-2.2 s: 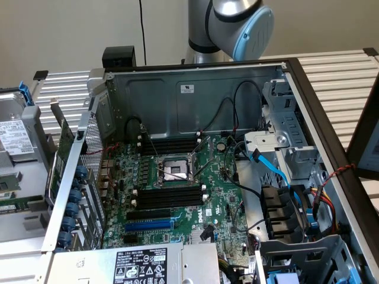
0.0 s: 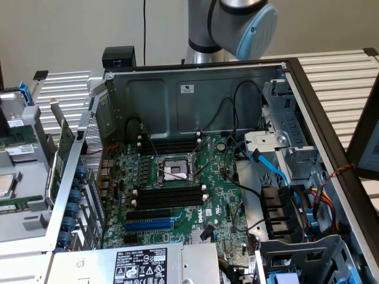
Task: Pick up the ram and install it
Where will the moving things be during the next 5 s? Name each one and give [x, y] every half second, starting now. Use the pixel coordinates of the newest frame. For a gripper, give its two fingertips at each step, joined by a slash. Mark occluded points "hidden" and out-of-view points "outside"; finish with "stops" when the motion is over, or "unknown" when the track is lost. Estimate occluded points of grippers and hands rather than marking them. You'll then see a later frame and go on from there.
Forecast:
green RAM stick: [0, 138] [1, 125] [5, 109] [13, 95] [26, 89] [40, 86] [56, 84] [71, 83] [83, 83] [95, 83] [107, 83]
black robot gripper: [4, 137]/[5, 135] [7, 124]/[8, 121] [14, 108]/[15, 106] [24, 94]/[25, 92] [38, 87]/[39, 85] [54, 83]/[55, 81] [70, 81]/[71, 79] [85, 80]/[86, 78] [97, 80]/[98, 78] [109, 81]/[110, 79] [121, 82]/[121, 79]

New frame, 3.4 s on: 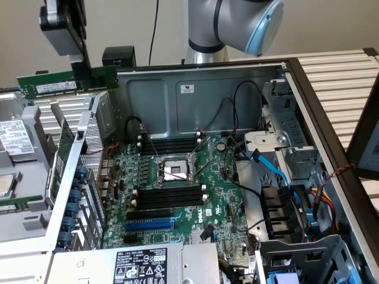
green RAM stick: [68, 83] [80, 83] [92, 83] [104, 83] [116, 85] [121, 87] [126, 88] [131, 87] [137, 84] [143, 82] [147, 82]
black robot gripper: [83, 80]/[83, 78] [95, 80]/[95, 78] [107, 81]/[107, 79] [118, 81]/[119, 79] [131, 83]/[131, 81] [136, 85]/[137, 83] [141, 86]/[141, 83] [146, 85]/[146, 83] [152, 82]/[152, 80] [157, 80]/[157, 78] [161, 80]/[161, 78]

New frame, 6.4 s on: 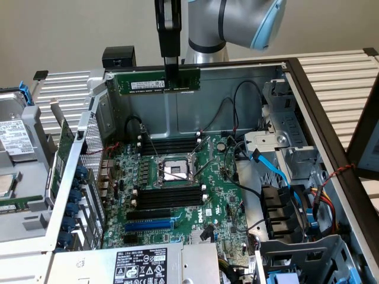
green RAM stick: [159, 82] [160, 84] [161, 87] [162, 89] [163, 92] [164, 95] [164, 99] [165, 102] [166, 106] [166, 110] [166, 115]
black robot gripper: [172, 80]/[172, 78] [173, 83]/[173, 81] [174, 85]/[174, 83] [174, 88]/[174, 86] [175, 91]/[175, 88] [176, 94]/[176, 92] [177, 98]/[177, 95] [177, 101]/[177, 99] [178, 105]/[178, 102] [178, 109]/[178, 106] [178, 113]/[178, 111]

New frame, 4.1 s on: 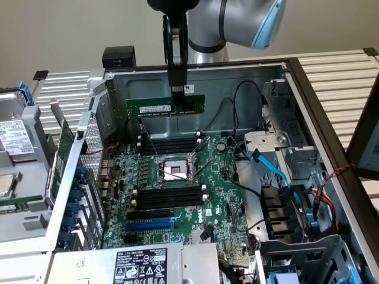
green RAM stick: [166, 106] [166, 111] [166, 116] [166, 120] [166, 123] [166, 129] [166, 135] [165, 141] [165, 147] [166, 151] [166, 155]
black robot gripper: [178, 105]/[178, 103] [178, 110]/[178, 107] [178, 114]/[178, 112] [178, 118]/[178, 116] [178, 122]/[178, 119] [178, 127]/[178, 125] [177, 134]/[177, 131] [177, 140]/[177, 137] [177, 146]/[177, 144] [177, 150]/[177, 148] [177, 154]/[177, 152]

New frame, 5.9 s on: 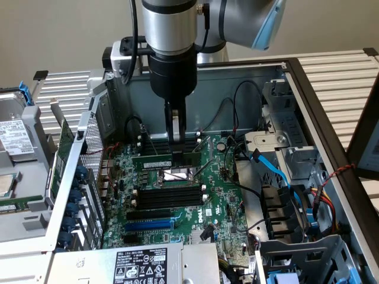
green RAM stick: [167, 162] [168, 164] [168, 167] [169, 170] [169, 173] [169, 175] [169, 176] [169, 177] [169, 179] stops
black robot gripper: [178, 162]/[178, 159] [178, 164]/[178, 161] [179, 167]/[179, 164] [179, 169]/[179, 167] [179, 172]/[179, 170] [179, 175]/[179, 172] [179, 176]/[179, 173] [179, 177]/[179, 174] [179, 178]/[179, 175] stops

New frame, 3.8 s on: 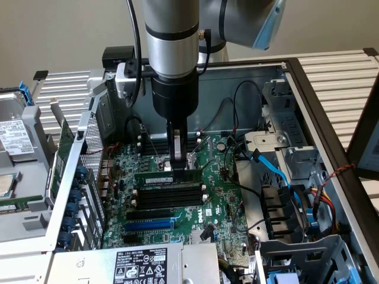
green RAM stick: [169, 178] [169, 179] [169, 180] [169, 182] [169, 183] [169, 184] [169, 185] [169, 186] stops
black robot gripper: [179, 177]/[179, 175] [179, 178]/[179, 176] [179, 179]/[179, 177] [179, 180]/[179, 178] [179, 182]/[179, 179] [179, 183]/[179, 180] [179, 184]/[179, 181] [179, 185]/[179, 182] stops

